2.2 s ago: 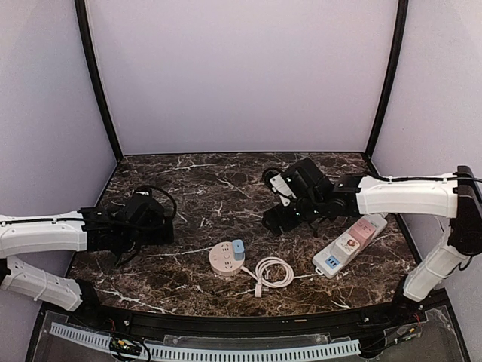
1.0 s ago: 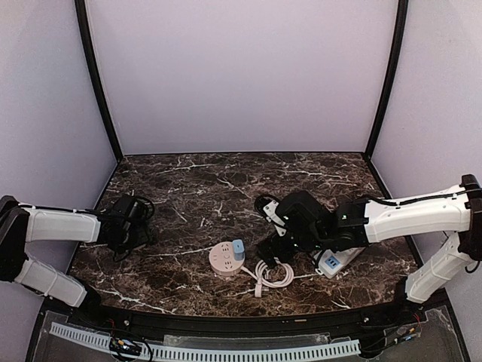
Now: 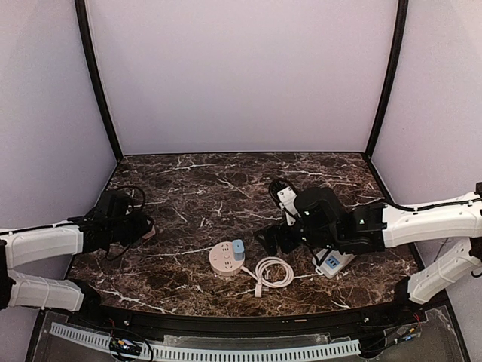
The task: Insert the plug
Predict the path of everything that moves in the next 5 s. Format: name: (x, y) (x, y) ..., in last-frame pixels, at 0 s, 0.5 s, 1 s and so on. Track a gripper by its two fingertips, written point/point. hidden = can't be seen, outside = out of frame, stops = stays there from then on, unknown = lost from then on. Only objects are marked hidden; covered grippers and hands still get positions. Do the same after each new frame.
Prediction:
pink plug adapter: (148, 230) (155, 213) (164, 201) (172, 194) (174, 191) (175, 190) (176, 190) (178, 189) (185, 189) (195, 189) (196, 194)
left gripper: (147, 235)/(153, 222) (152, 217)/(160, 204) (160, 205)/(168, 191) (166, 200)/(175, 183) (170, 196)/(177, 181) (170, 196)/(178, 180) (170, 195)/(177, 179) (171, 198)/(175, 174) (163, 202)/(166, 176) (147, 206)/(153, 186) (145, 211)/(151, 194)
right gripper: (271, 255)/(254, 235) (252, 246)/(232, 221) (212, 246)/(192, 219) (190, 237)/(175, 208) (180, 227)/(170, 200) (179, 221)/(170, 197) (177, 210)/(174, 192) (175, 199)/(180, 190) (180, 195)/(189, 190) (190, 195)/(200, 190) (192, 198)/(201, 190)

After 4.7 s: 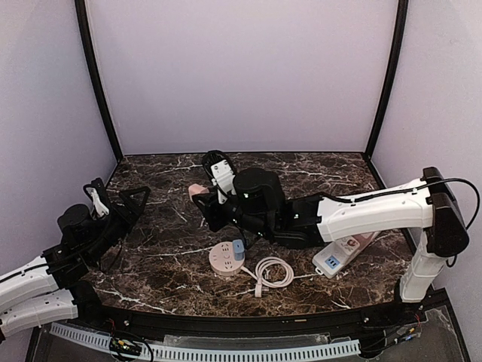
pink plug adapter: (199, 193) (194, 194) (200, 214) (208, 234) (214, 244) (218, 252) (218, 253) (218, 252) (224, 250) (235, 249) (241, 250)
round pink power socket: (227, 259) (227, 259) (227, 259) (227, 259) (227, 259) (227, 259) (227, 259) (227, 259) (233, 257) (244, 256) (250, 256)
blue plug adapter: (238, 250) (238, 250) (238, 250) (238, 250) (238, 250) (238, 250) (238, 250) (238, 250) (245, 248) (257, 246) (263, 246)
coiled pale power cord: (272, 275) (272, 275) (272, 275) (272, 275) (272, 275) (272, 275) (272, 275) (272, 275) (277, 273) (288, 270) (294, 269)
left gripper: (142, 207)/(149, 189) (148, 214)/(153, 199) (150, 218)/(156, 204) stops
right gripper: (193, 198)/(204, 192) (191, 198)/(199, 189) (200, 217)/(200, 207) (206, 235)/(212, 230) (209, 245)/(219, 240) (213, 252)/(225, 247) (212, 252)/(225, 248) (212, 251)/(225, 247) (218, 249)/(231, 245) (229, 249)/(242, 244) (234, 249)/(248, 244)

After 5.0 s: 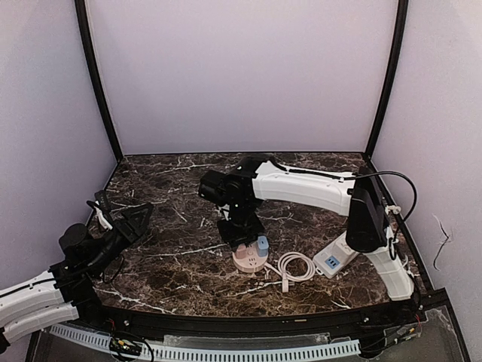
left gripper: (148, 218)/(153, 204) (147, 218)/(151, 204) (145, 217)/(150, 204) (145, 217)/(150, 204) (145, 217)/(150, 204) (145, 218)/(150, 204) (145, 218)/(151, 204) (144, 217)/(149, 204) (143, 219)/(147, 205) (137, 219)/(140, 202) (125, 217)/(123, 195)
right gripper: (234, 249)/(248, 244) (236, 248)/(249, 244) (237, 247)/(251, 244) (237, 247)/(251, 244) (237, 248)/(251, 245) (236, 248)/(251, 245) (230, 251)/(258, 245) (221, 242)/(261, 235) (227, 216)/(252, 208) (254, 202)/(255, 186) (292, 207)/(280, 180)

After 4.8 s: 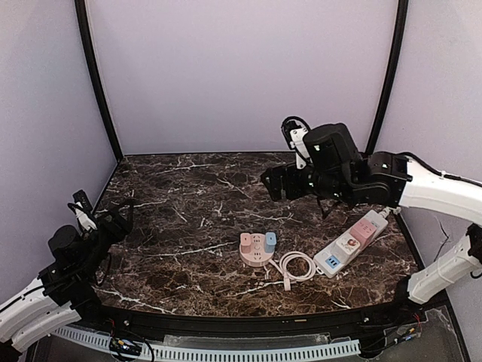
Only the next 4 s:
left gripper: (131, 219)/(133, 199) (119, 214)/(112, 191) (121, 208)/(112, 189) (125, 202)/(113, 197) (130, 202)/(120, 200) stops
right gripper: (274, 200)/(263, 178) (312, 214)/(298, 182) (322, 215)/(310, 180) (326, 217)/(314, 182) (333, 214)/(325, 182) (346, 213)/(342, 186) (359, 215)/(357, 192) stops

